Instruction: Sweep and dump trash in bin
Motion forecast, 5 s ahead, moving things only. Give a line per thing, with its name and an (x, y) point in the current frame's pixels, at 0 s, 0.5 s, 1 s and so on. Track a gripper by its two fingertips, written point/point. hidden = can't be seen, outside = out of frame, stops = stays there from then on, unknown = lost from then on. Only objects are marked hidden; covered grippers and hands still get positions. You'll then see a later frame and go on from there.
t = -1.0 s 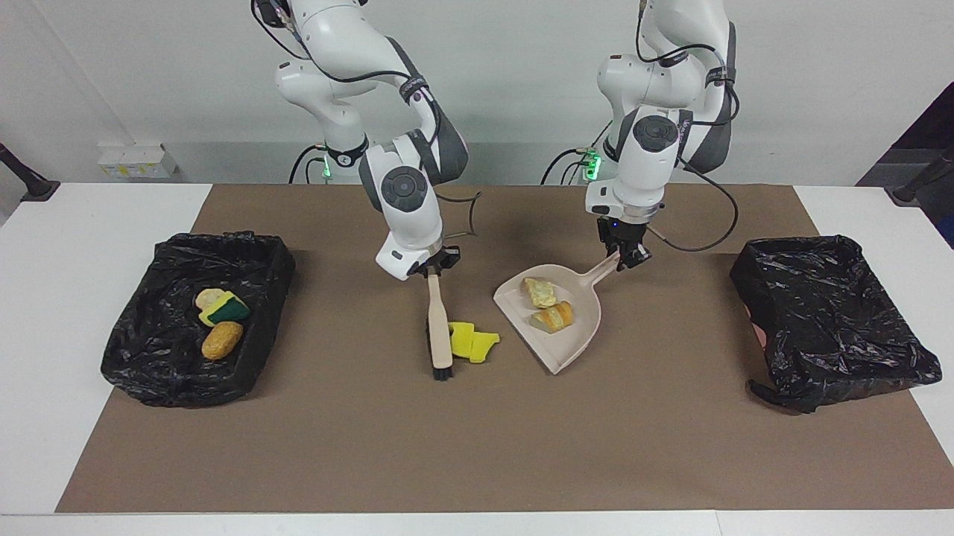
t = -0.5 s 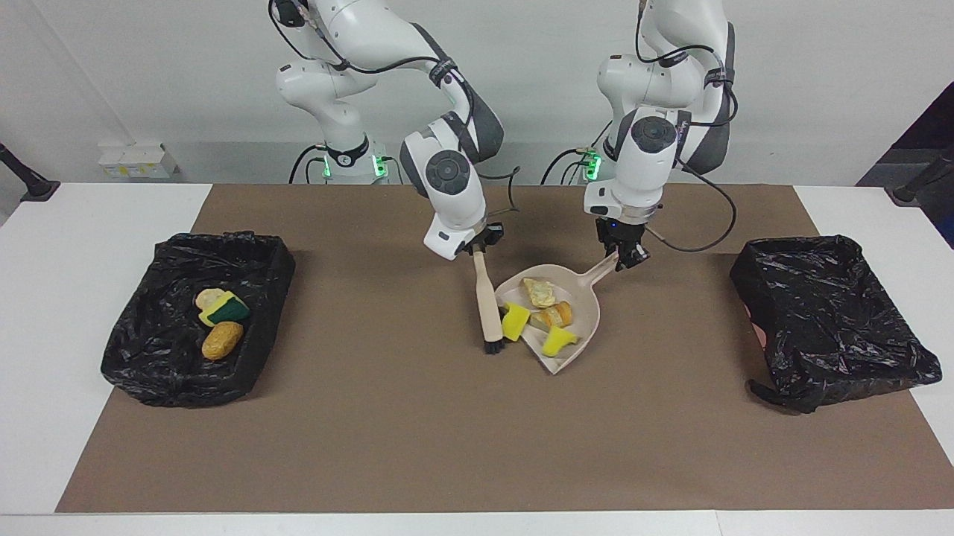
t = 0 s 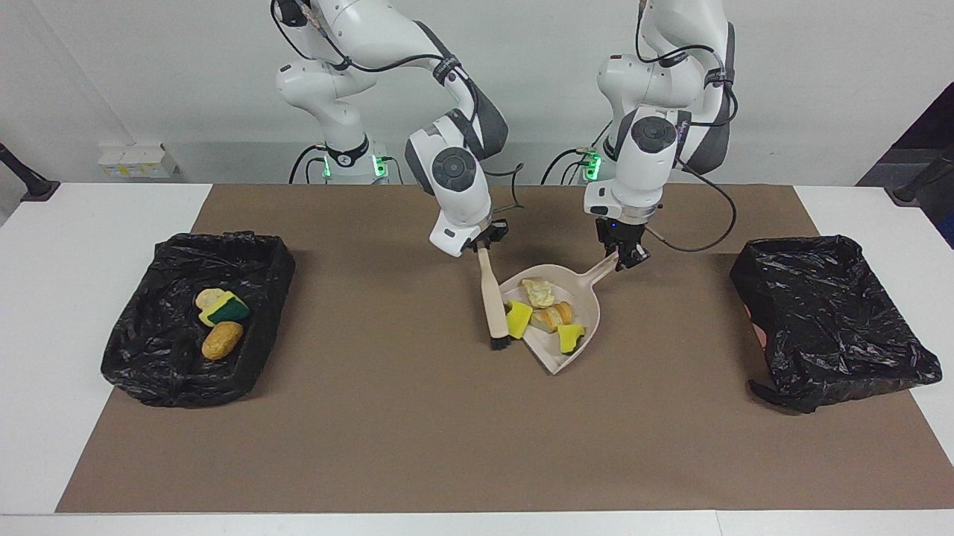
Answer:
beige hand brush: (492, 296) (521, 259) (523, 253) (521, 237) (513, 213) (520, 204) (516, 210) stops
beige dustpan: (553, 310) (572, 320) (585, 322) (613, 321) (683, 315) (797, 300) (863, 283) (877, 282) (889, 274) (896, 260) (879, 275)
yellow sponge piece: (519, 319) (549, 305) (547, 310) (568, 311) (634, 316) (746, 308) (805, 292) (806, 298) (796, 298) (786, 295) (784, 295)
yellow sponge piece: (569, 338) (598, 345) (612, 345) (644, 344) (719, 336) (834, 318) (903, 300) (901, 310) (881, 333) (871, 344) (873, 342)
pale bread chunk: (538, 292) (564, 295) (574, 298) (597, 296) (657, 293) (761, 282) (823, 268) (830, 272) (824, 284) stops
striped golden pastry: (552, 316) (590, 322) (600, 321) (629, 320) (693, 312) (798, 297) (866, 281) (874, 288) (855, 305) (839, 316) (838, 317)
robot's left gripper: (610, 261)/(620, 269) (626, 262)/(637, 270) (627, 258)/(638, 266) (652, 253)/(665, 260) (697, 237)/(712, 242) (780, 218)/(795, 222) (869, 197)/(887, 199) (917, 195)/(937, 199) (947, 188)/outside outside (939, 187)/outside
robot's right gripper: (502, 228)/(512, 225) (498, 211)/(509, 208) (502, 209)/(512, 206) (500, 193)/(511, 190) (500, 174)/(510, 172) (514, 168)/(523, 168) (508, 178)/(518, 178) (507, 180)/(518, 181) (506, 181)/(523, 181) (480, 181)/(499, 181) (396, 178)/(428, 183)

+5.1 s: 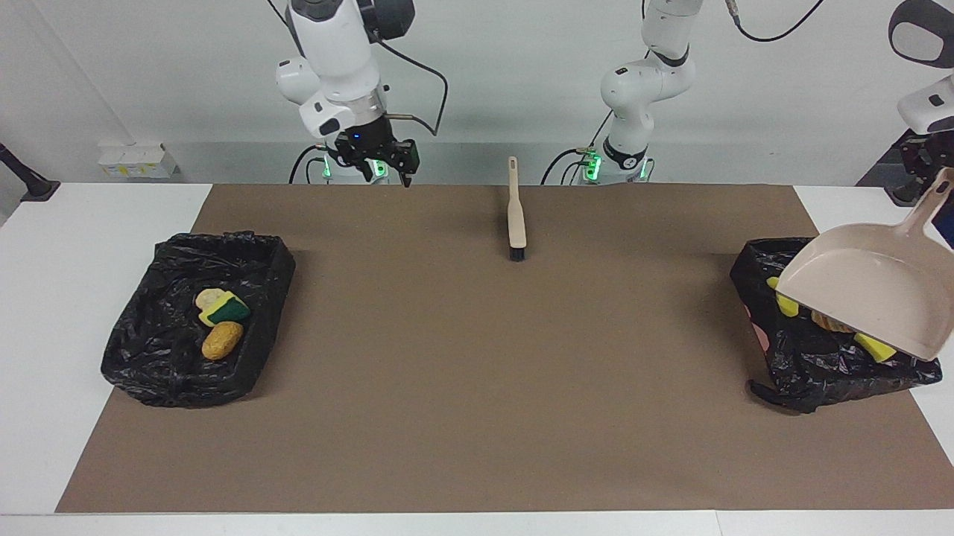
beige dustpan: (872, 283) (786, 316) (610, 327) (544, 357) (526, 362) (520, 362) stops
robot's left gripper: (925, 192)/(947, 198) (778, 224)/(797, 227) (591, 242)/(607, 243) (522, 280)/(536, 281) (511, 284)/(525, 286) (507, 290)/(528, 291) (546, 277)/(589, 277) (667, 243)/(711, 243) (736, 225)/(781, 227) (750, 186)/(802, 187) (742, 185)/(793, 184)
robot's right gripper: (378, 180)/(411, 185) (300, 182)/(347, 192) (260, 183)/(311, 194) (250, 176)/(303, 187) (246, 178)/(301, 186) (252, 181)/(307, 186) stops

